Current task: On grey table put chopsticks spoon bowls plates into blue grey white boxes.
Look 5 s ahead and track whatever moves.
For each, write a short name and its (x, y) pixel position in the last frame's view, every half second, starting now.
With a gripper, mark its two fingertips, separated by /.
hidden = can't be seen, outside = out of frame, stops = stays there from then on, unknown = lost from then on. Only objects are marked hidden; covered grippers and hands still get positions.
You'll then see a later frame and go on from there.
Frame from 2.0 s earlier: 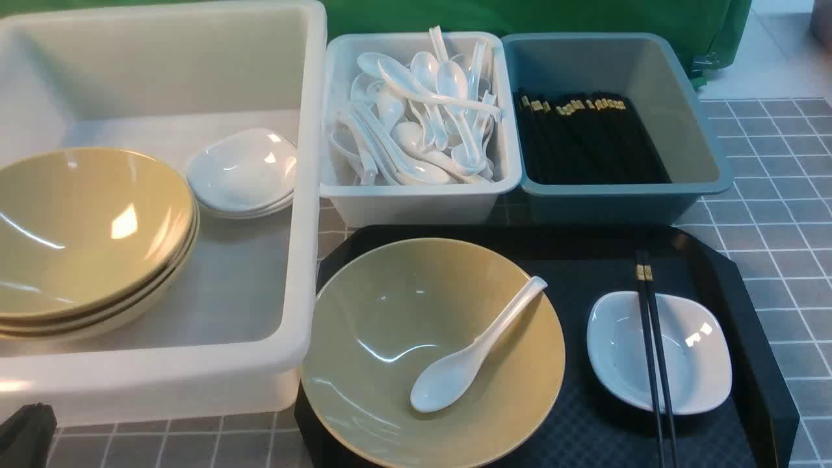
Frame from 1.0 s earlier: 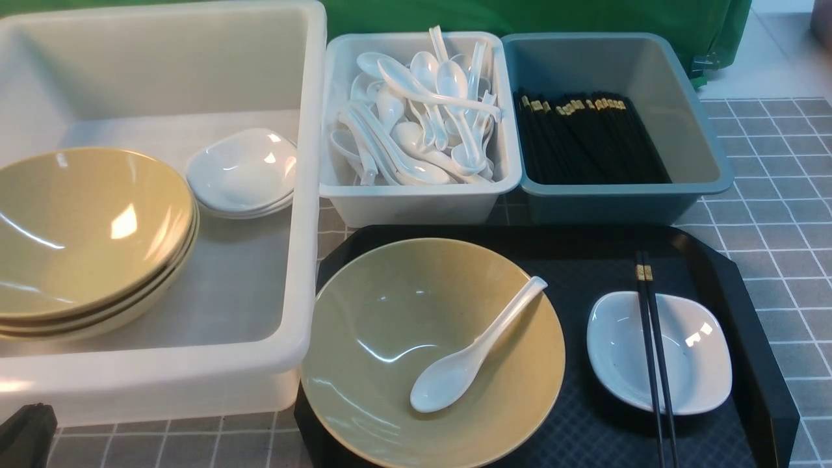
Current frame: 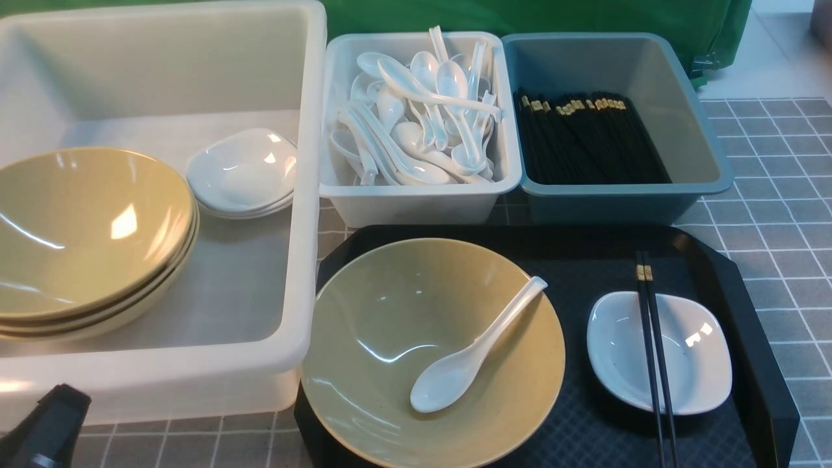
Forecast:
black chopsticks with gold bands: (657, 360) (657, 360) (657, 360) (657, 360) (657, 360) (657, 360) (663, 361) (647, 238) (630, 115) (625, 80) (632, 138)
robot's left gripper: (76, 401)/(76, 401) (46, 367)/(46, 367) outside (205, 240)/(205, 240) (413, 280)/(413, 280) (412, 278)/(412, 278) (414, 275)/(414, 275) (413, 271)/(413, 271) (416, 132)/(416, 132) (431, 92)/(431, 92) (410, 92)/(410, 92)
robot's right gripper: outside outside outside (773, 327)/(776, 325) (705, 337)/(720, 332) (637, 336)/(694, 329) (642, 343)/(672, 340) (655, 325)/(671, 321) (606, 57)/(622, 53) (604, 16)/(618, 15) (612, 126)/(647, 119)

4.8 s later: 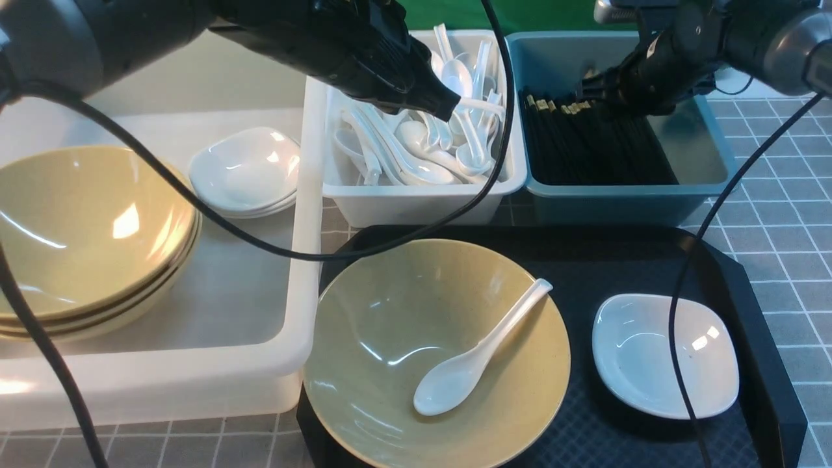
white soup spoon: (473, 358) (473, 357) (472, 356) (472, 356) (471, 325) (467, 125) (447, 78) (434, 101) stops
large beige bowl: (437, 354) (437, 354) (437, 354) (437, 354) (437, 354) (437, 354) (437, 354) (437, 354) (437, 354) (448, 352) (474, 331)
robot's left gripper: (430, 90)/(430, 90) (330, 124)/(330, 124) (247, 268)/(247, 268) (271, 246)/(271, 246) (277, 249)/(277, 249) (301, 118)/(301, 118) (305, 138)/(305, 138) (321, 152)/(321, 152) (423, 208)/(439, 229) (423, 253)/(442, 277) (448, 225)/(449, 226)
robot's right gripper: (604, 111)/(626, 110) (602, 124)/(636, 104) (522, 265)/(529, 220) (495, 377)/(479, 334) (488, 348)/(479, 326) (448, 49)/(462, 29) (405, 75)/(441, 52) (492, 26)/outside (638, 107)/(643, 101) (654, 138)/(659, 133) (654, 138)/(659, 131)

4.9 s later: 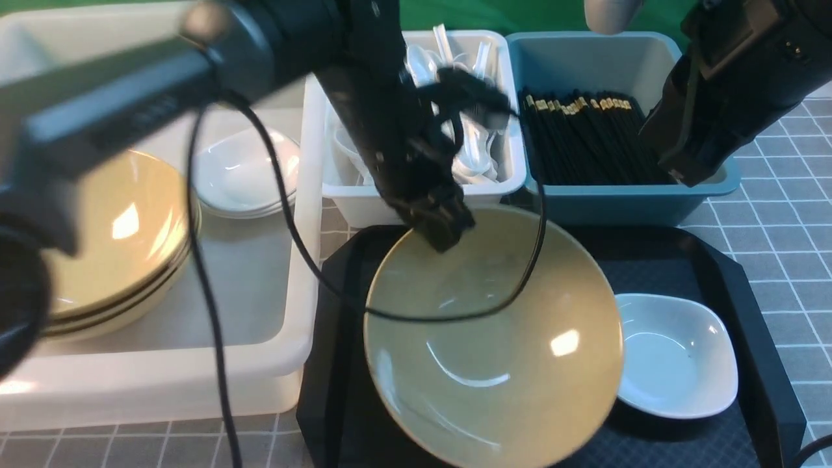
large beige bowl: (494, 337) (344, 296) (194, 255) (56, 217) (70, 222) stops
small white dish: (663, 355) (662, 354) (660, 354) (659, 354) (659, 354) (659, 354) (662, 356) (644, 321) (554, 162) (367, 61) (222, 76)
robot's left gripper: (447, 240)/(448, 241) (210, 4)/(211, 5) outside outside outside (407, 171)/(436, 188) (584, 276)/(631, 305) (623, 322)/(660, 347) (615, 233)/(616, 234) outside (158, 26)/(160, 26)
robot's right gripper: (654, 138)/(658, 132) (600, 78)/(605, 71) (548, 65)/(551, 57) (554, 83)/(557, 73) (575, 84)/(579, 74) (699, 239)/(706, 231) outside outside outside (577, 194)/(580, 189) (508, 162)/(511, 157)

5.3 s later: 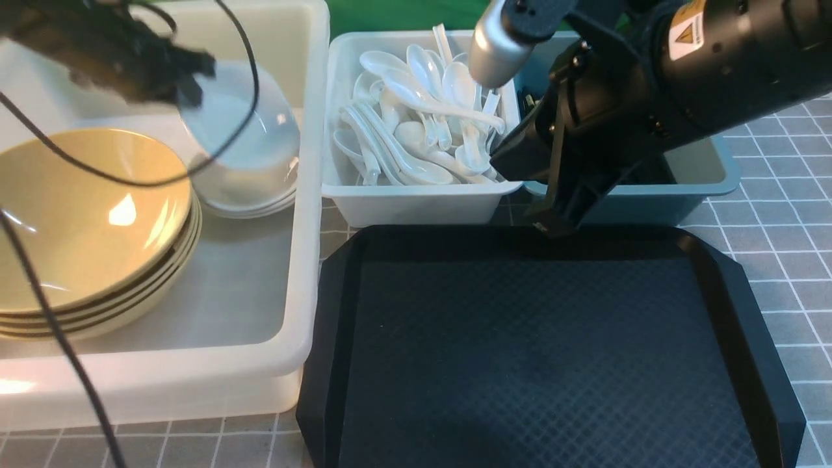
small white dish: (238, 114) (243, 157) (244, 164) stops
robot's left gripper: (198, 98)/(199, 98) (189, 157)/(215, 160) (115, 21)/(165, 32) (11, 79)/(11, 79) outside outside outside outside outside outside outside
robot's right gripper: (503, 167)/(506, 162) (507, 169)/(510, 164) (519, 164)/(522, 159) (643, 112)/(649, 104) (812, 187)/(822, 175) (805, 224)/(815, 211) (815, 226)/(826, 212) outside outside stops

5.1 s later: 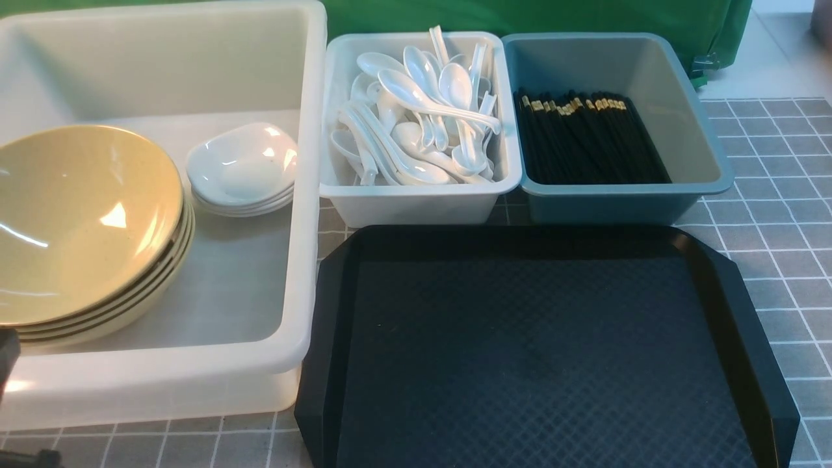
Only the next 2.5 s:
robot's left gripper: (2, 344)/(2, 344) (57, 422)/(57, 422) stops

